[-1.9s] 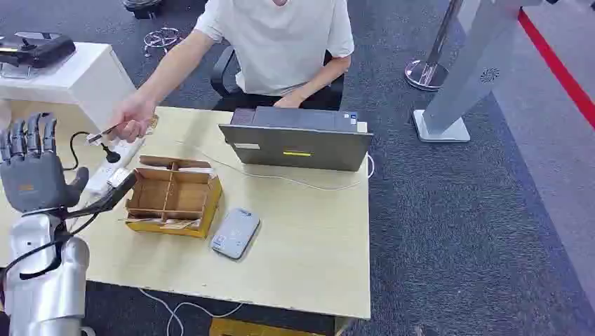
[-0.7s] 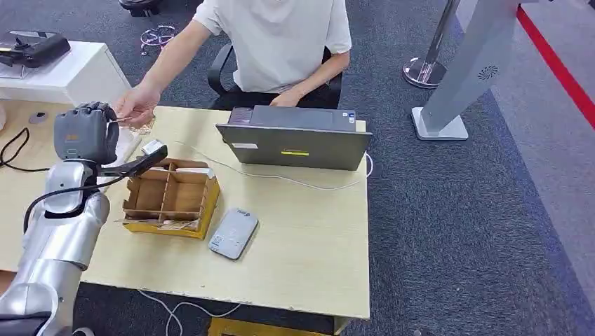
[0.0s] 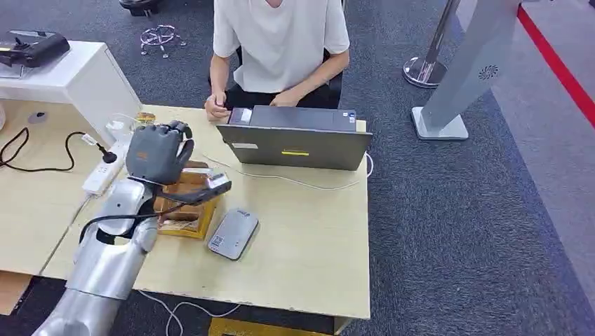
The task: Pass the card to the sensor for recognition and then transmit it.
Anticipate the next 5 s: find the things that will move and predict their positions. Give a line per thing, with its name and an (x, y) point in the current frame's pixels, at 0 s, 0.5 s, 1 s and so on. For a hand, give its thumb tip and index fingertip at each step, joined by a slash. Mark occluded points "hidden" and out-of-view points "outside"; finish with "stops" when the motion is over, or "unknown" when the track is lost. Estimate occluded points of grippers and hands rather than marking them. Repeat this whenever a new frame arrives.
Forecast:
yellow and black card: (180, 141) (248, 183) (242, 215) (236, 220) (234, 222) (232, 219) (211, 183) (150, 103) (142, 101) (161, 113) (176, 123)
grey robot hand: (190, 142)/(187, 132) (246, 187)/(249, 175) (241, 218)/(245, 206) (237, 222)/(242, 211) (235, 225)/(240, 215) (233, 222)/(238, 212) (216, 187)/(218, 175) (150, 108)/(147, 96) (145, 115)/(141, 97) (176, 173)/(178, 132) (193, 238)/(200, 184)
human hand on the left: (221, 103)/(228, 113) (221, 106)/(230, 114) (224, 104)/(232, 114) (224, 104)/(231, 114) (225, 105)/(232, 114) (225, 104)/(232, 113) (215, 107)/(221, 120) (165, 113)/(170, 135) (144, 98)/(144, 107) (160, 109)/(153, 117) (173, 117)/(163, 125)

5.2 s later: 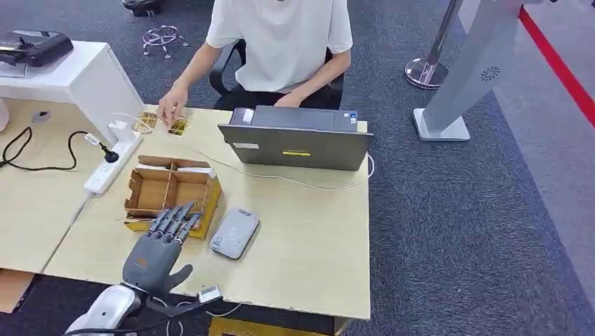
brown patterned card: (178, 224) (178, 224) (178, 224) (178, 224) (180, 221) (185, 210) (167, 172) (149, 134) (148, 118) (173, 136) (183, 148)
grey robot hand: (191, 267)/(200, 214) (164, 257)/(165, 204) (159, 236)/(158, 185) (176, 225)/(177, 173) (179, 225)/(181, 180) (182, 215)/(183, 204) (165, 177)/(165, 166) (147, 139)/(146, 127) (137, 126)/(136, 103) (139, 152)/(139, 99) (25, 220)/(0, 183)
human hand on the left: (177, 118)/(168, 127) (225, 110)/(232, 116) (224, 110)/(232, 117) (222, 110)/(231, 117) (221, 110)/(230, 117) (222, 110)/(231, 117) (191, 107)/(196, 116) (159, 103)/(162, 114) (151, 112)/(143, 125) (178, 138)/(149, 154) (179, 141)/(158, 160)

